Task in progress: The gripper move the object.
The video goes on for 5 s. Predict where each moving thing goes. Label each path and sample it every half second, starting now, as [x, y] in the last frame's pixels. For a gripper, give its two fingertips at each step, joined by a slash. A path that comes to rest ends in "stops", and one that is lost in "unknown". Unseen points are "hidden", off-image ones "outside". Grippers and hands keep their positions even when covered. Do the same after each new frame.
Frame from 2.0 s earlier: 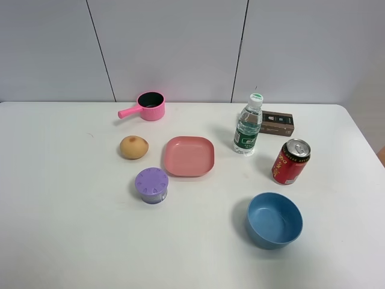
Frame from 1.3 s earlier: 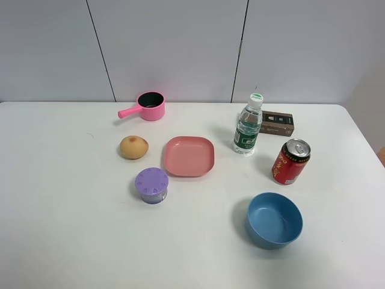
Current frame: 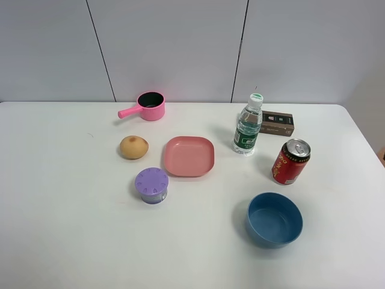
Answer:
red drink can: [291, 162] [291, 162] [291, 162] [291, 162] [291, 162] [291, 162] [291, 162] [291, 162] [291, 162] [293, 146] [255, 105]
black robot gripper: outside [351, 141]/[384, 143] [344, 138]/[381, 141] [331, 132]/[374, 136] [305, 132]/[348, 132] [289, 140]/[330, 139] [282, 151]/[320, 149] [277, 159]/[313, 158] [277, 164]/[309, 162] [279, 148]/[311, 145] [239, 107]/[275, 102]

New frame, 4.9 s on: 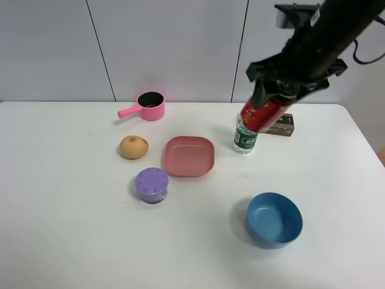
red drink can: [270, 105] [173, 101] [119, 154] [109, 171] [107, 187] [108, 198] [107, 197] [104, 196] stops
black robot gripper: [255, 108]/[291, 103] [157, 105]/[192, 96] [106, 160]/[136, 146] [98, 179]/[126, 162] [96, 196]/[123, 176] [97, 206]/[123, 186] [96, 207]/[124, 185] [91, 208]/[122, 183] [77, 182]/[123, 147] [78, 62]/[135, 31] outside

